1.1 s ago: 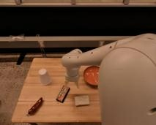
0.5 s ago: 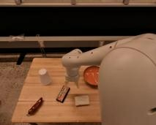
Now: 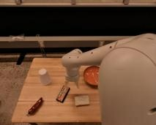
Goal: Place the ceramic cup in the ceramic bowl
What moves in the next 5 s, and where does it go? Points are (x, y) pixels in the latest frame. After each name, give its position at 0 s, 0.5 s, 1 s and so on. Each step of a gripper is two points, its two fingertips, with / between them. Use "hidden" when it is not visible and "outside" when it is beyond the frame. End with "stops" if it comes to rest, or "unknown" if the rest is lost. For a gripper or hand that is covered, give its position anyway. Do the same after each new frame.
white ceramic cup: (45, 77) (45, 77) (45, 77) (45, 77) (45, 77) (45, 77) (45, 77) hidden hidden hidden (61, 73)
robot's right gripper: (65, 86)/(79, 87) (65, 86)/(79, 87) (65, 86)/(79, 87) (58, 82)/(72, 82) (42, 79)/(56, 77) (35, 77)/(49, 73) (35, 76)/(48, 72) (36, 75)/(49, 71) (42, 75)/(47, 73) (49, 74)/(50, 74) (60, 70)/(61, 70)

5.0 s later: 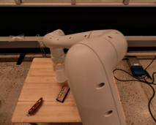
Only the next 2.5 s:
white ceramic cup: (61, 73) (74, 64) (86, 62) hidden (95, 70) (95, 73)
robot's right gripper: (60, 70)/(61, 70) (73, 60)/(74, 60) (84, 58)/(85, 58) (85, 61)/(94, 62) (88, 64)/(104, 66) (88, 64)/(103, 67)

